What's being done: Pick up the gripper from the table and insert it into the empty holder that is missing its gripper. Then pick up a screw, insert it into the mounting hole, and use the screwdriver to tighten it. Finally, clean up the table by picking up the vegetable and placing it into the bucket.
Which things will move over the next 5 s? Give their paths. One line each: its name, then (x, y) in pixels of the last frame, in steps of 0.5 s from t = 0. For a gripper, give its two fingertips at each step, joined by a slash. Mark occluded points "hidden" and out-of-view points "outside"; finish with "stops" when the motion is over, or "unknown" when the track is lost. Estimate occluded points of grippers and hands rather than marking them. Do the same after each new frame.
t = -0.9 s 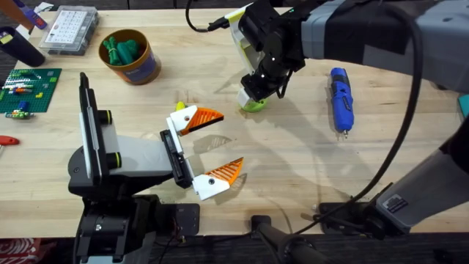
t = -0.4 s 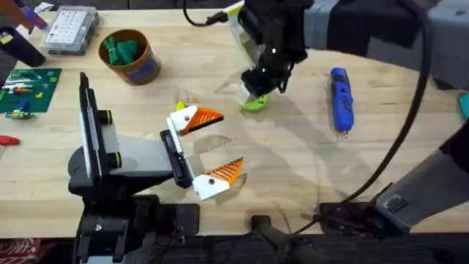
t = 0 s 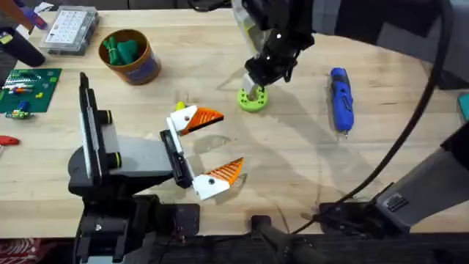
small black screw: (261, 94) (261, 94) (261, 94) (261, 94) (261, 94) (261, 94) (261, 94) (260, 94) (260, 94) (260, 92) (260, 84)
robot's right gripper: (253, 90)/(263, 83) (263, 86)/(274, 80) (261, 91)/(271, 86) (258, 94)/(268, 88) (256, 92)/(266, 87) (257, 93)/(267, 88) (258, 94)/(267, 89) (260, 92)/(265, 90) (262, 91)/(262, 91) (262, 91)/(262, 91) (260, 83)/(260, 83)

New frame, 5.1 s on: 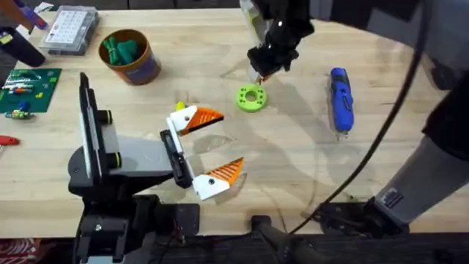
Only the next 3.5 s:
small black screw: (260, 83) (265, 61) (267, 43) (272, 38) (264, 44) (246, 55) (225, 76) (220, 82)
robot's right gripper: (260, 79)/(260, 79) (266, 56)/(266, 56) (269, 36)/(269, 36) (273, 29)/(273, 29) (271, 40)/(271, 40) (250, 48)/(250, 48) (228, 69)/(228, 69) (223, 75)/(223, 75)

